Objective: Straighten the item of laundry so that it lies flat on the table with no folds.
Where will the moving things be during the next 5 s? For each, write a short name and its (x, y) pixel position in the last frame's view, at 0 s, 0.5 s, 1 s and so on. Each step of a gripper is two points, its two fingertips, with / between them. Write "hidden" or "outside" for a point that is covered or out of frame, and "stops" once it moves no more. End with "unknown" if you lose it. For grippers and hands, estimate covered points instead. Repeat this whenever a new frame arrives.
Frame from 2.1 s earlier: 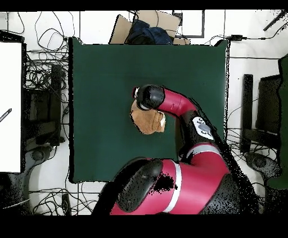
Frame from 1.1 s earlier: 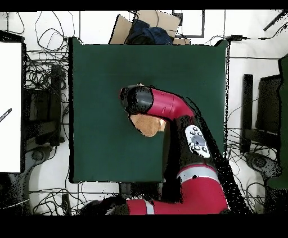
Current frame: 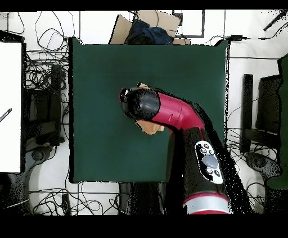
tan towel: (146, 112) (141, 108) (137, 106) (135, 105) (131, 103) (129, 102) (129, 103) (132, 105) (135, 109) (136, 113) (140, 115)
gripper: (133, 95)/(133, 95) (126, 96)/(126, 96) (125, 94)/(125, 94) (124, 94)/(124, 94) (116, 101)/(116, 101) (115, 101)/(115, 101) (115, 101)/(115, 101) (124, 106)/(124, 106) (135, 113)/(135, 113) (139, 119)/(139, 119) (147, 124)/(147, 124)

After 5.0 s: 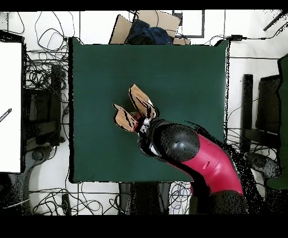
tan towel: (140, 115) (144, 118) (147, 121) (148, 125) (151, 129) (150, 129) (151, 131) (153, 136) stops
gripper: (147, 124)/(147, 124) (160, 129)/(160, 129) (162, 139)/(162, 139) (167, 142)/(167, 142) (170, 148)/(170, 148) (167, 149)/(167, 149) (169, 152)/(169, 152) (175, 150)/(175, 150) (174, 148)/(174, 148) (163, 146)/(163, 146) (150, 141)/(150, 141)

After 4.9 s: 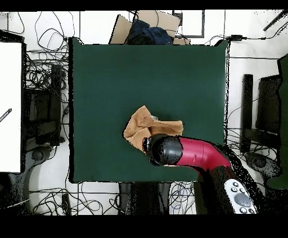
gripper: (152, 142)/(152, 142) (142, 140)/(142, 140) (138, 137)/(138, 137) (136, 135)/(136, 135) (135, 135)/(135, 135) (134, 133)/(137, 133) (133, 133)/(141, 133) (135, 132)/(143, 133) (136, 125)/(144, 126) (135, 121)/(143, 123) (133, 118)/(140, 119)

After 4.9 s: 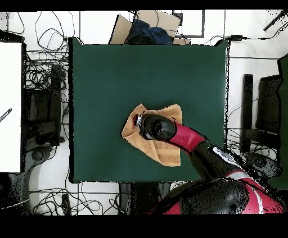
gripper: (133, 118)/(141, 120) (131, 117)/(139, 118) (131, 110)/(139, 111) (126, 103)/(135, 103) (124, 104)/(133, 105) (125, 105)/(133, 106) (127, 106)/(136, 107) (133, 107)/(142, 107) (137, 113)/(145, 112) (131, 120)/(140, 119) (125, 127)/(134, 126)

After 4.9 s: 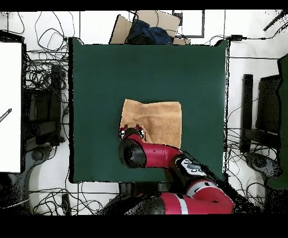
gripper: (125, 125)/(134, 124) (127, 134)/(135, 134) (126, 134)/(134, 133) (125, 134)/(133, 133) (122, 136)/(130, 135) (123, 136)/(131, 135) (123, 136)/(131, 135) (130, 135)/(130, 135) (130, 135)/(130, 135) (130, 136)/(130, 136) (127, 144)/(127, 144)

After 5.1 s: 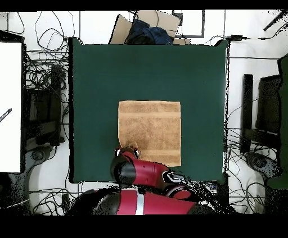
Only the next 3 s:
gripper: (127, 147)/(127, 147) (124, 154)/(126, 154) (121, 156)/(129, 156) (122, 156)/(130, 156) (122, 158)/(130, 159) (120, 158)/(129, 158) (119, 152)/(128, 153)

